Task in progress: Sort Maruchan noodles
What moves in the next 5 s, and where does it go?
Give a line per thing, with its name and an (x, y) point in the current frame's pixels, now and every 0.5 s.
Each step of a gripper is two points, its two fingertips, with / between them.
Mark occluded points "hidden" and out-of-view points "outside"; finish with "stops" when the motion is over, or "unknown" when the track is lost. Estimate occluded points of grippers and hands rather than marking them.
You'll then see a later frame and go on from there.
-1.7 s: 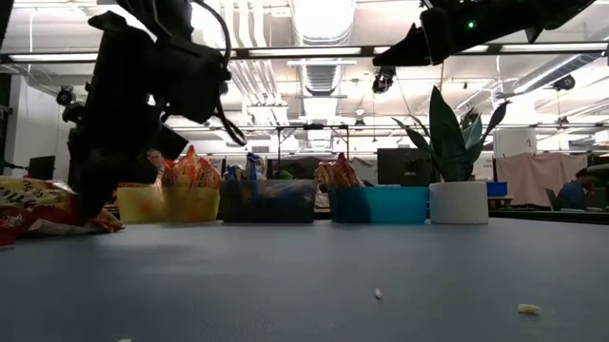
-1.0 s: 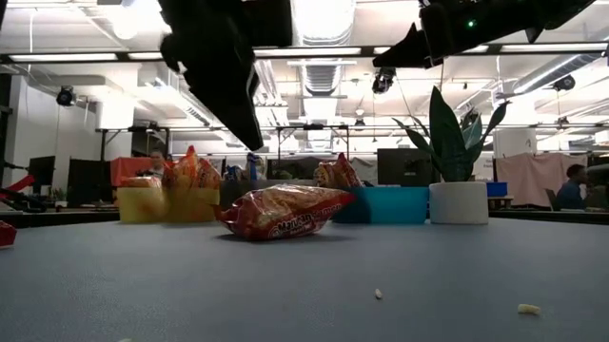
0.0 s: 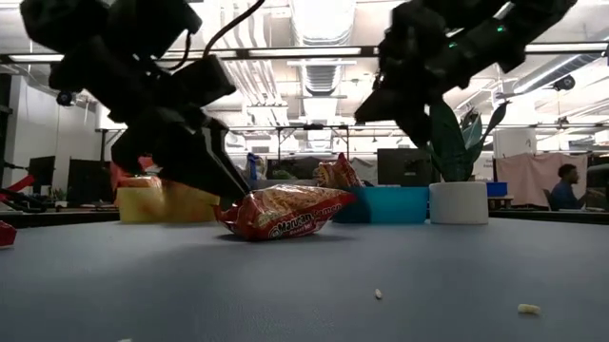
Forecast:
red Maruchan ramen packet: (284, 212) (284, 212) (280, 210) (275, 209) (272, 200) (277, 165) (290, 115) (343, 103) (369, 146) (374, 175) (372, 184)
robot's left gripper: (246, 192)/(242, 196) (234, 205)/(231, 208) (225, 213)/(223, 216) (230, 223)/(229, 226) (231, 218)/(230, 221) (221, 140)/(218, 141) (220, 22)/(220, 21) (210, 11)/(212, 11) stops
robot's right gripper: (357, 117)/(357, 117) (322, 150)/(333, 164) (301, 194)/(323, 209) (281, 193)/(296, 210) (288, 186)/(291, 190) (290, 161)/(290, 161) (301, 110)/(301, 110) (344, 74)/(344, 74) (373, 131)/(373, 131) (372, 159)/(372, 159) (361, 167)/(364, 167)

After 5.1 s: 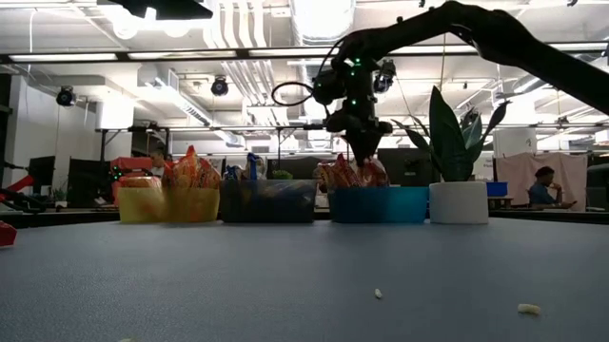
red Maruchan ramen packet: (372, 185) (389, 193) (389, 200) (388, 205) stops
red Maruchan ramen packet: (3, 234) (3, 234) (3, 234) (3, 234) (3, 234) (3, 234) (3, 234) (3, 234) (6, 231) (40, 222) (62, 217)
robot's left gripper: (210, 14)/(211, 15) (210, 15)/(211, 16) (209, 21)/(211, 21) (205, 39)/(206, 38) (204, 69)/(205, 67) outside outside (100, 133)/(87, 134) outside (130, 157)/(122, 161) (9, 161)/outside
robot's right gripper: (361, 166)/(365, 166) (346, 159)/(350, 159) (312, 98)/(314, 99) (293, 75)/(294, 77) (296, 89)/(295, 91) (344, 49)/(342, 53) (359, 57)/(357, 60) (359, 55)/(357, 58) (361, 62)/(359, 65) stops

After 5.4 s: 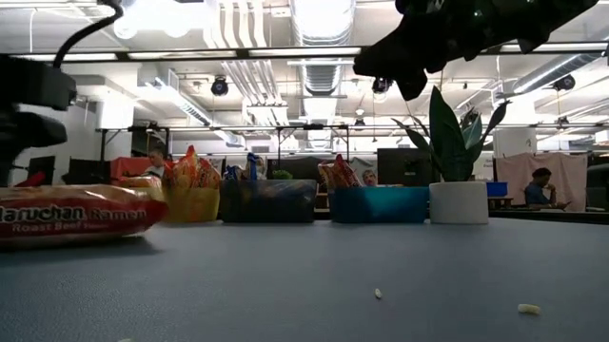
red Maruchan ramen packet: (62, 216) (145, 219) (147, 219) (156, 219) (159, 218) (163, 212) (162, 209) (157, 206) (159, 209) (159, 210) (154, 208)
robot's left gripper: outside (104, 197)/(95, 201) (75, 194)/(60, 195) (90, 208)/(78, 210) (128, 191)/(119, 194) (125, 222)/(117, 225) (123, 229)/(115, 233) (122, 232)/(114, 236) (126, 226)/(119, 228) (120, 215)/(104, 218) (153, 124)/(136, 125)
robot's right gripper: (355, 64)/(354, 68) (352, 59)/(351, 64) (328, 119)/(330, 123) (267, 142)/(274, 153) (251, 152)/(273, 182) (236, 157)/(263, 193) (217, 162)/(244, 200) (171, 177)/(195, 215) (182, 186)/(198, 209) (188, 194)/(199, 210) (199, 161)/(208, 176)

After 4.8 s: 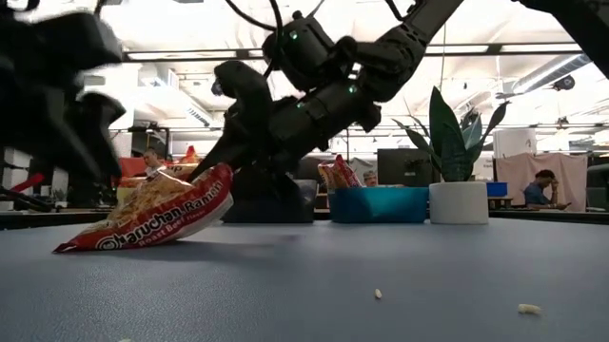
red Maruchan ramen packet: (156, 209) (150, 207) (149, 207) (150, 208) (157, 209) (159, 208) (155, 204) (193, 180) (260, 142) (328, 104) (356, 133)
robot's left gripper: (118, 180)/(96, 182) (179, 60)/(173, 63) (124, 146)/(105, 142) (110, 202)/(89, 205) (117, 224)/(100, 231) (124, 225)/(107, 232) (128, 196)/(112, 200) (146, 125)/(133, 126) (167, 15)/(171, 20) (157, 4)/(165, 9) (155, 3)/(163, 9)
robot's right gripper: (191, 184)/(202, 199) (204, 156)/(209, 165) (205, 161)/(211, 170) (198, 150)/(212, 173) (192, 149)/(215, 184) (169, 167)/(193, 202) (175, 176)/(185, 191) (177, 167)/(185, 181) (194, 139)/(200, 152) (307, 86)/(313, 92) (371, 114)/(377, 115)

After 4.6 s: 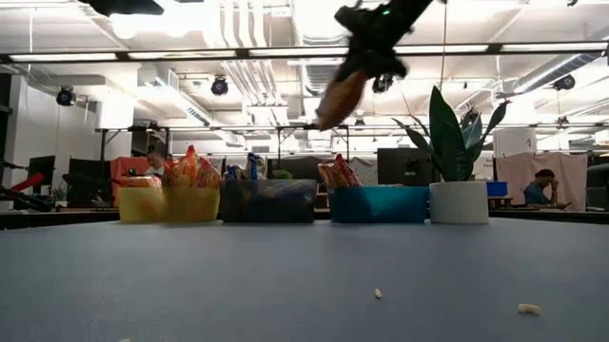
red Maruchan ramen packet: (342, 97) (359, 143) (371, 172) (374, 177) (378, 182) (379, 184) stops
robot's left gripper: (155, 5)/(164, 11) (155, 3)/(163, 9) (155, 4)/(163, 10) (155, 5)/(163, 11) (155, 5)/(163, 12) (155, 5)/(163, 12) (155, 5)/(163, 12) (155, 5)/(163, 12) (162, 49)/(159, 47) (153, 64)/(152, 61) (166, 50)/(166, 50)
robot's right gripper: (333, 83)/(339, 87) (368, 127)/(374, 129) (364, 165)/(370, 166) (363, 154)/(374, 152) (374, 165)/(375, 165) (383, 177)/(384, 177) (371, 149)/(374, 148) (385, 178)/(385, 178) (356, 124)/(356, 124) (363, 86)/(363, 86) (395, 79)/(395, 79)

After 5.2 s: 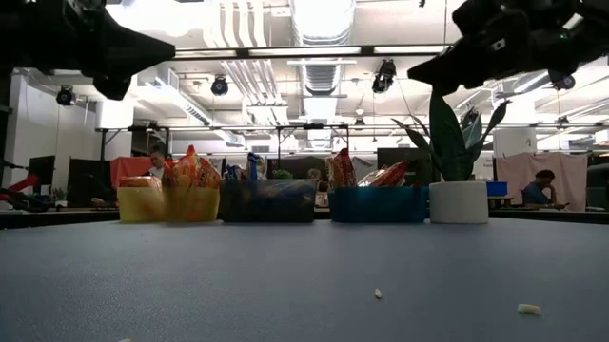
robot's left gripper: (174, 51)/(174, 51) (170, 63)/(170, 63) (144, 82)/(144, 82) (137, 84)/(137, 84) (106, 45)/(106, 45) (124, 63)/(124, 63) stops
robot's right gripper: (406, 74)/(406, 75) (425, 78)/(425, 78) (430, 77)/(430, 77) (441, 86)/(440, 86) (455, 87)/(455, 87) (452, 97)/(452, 97) stops

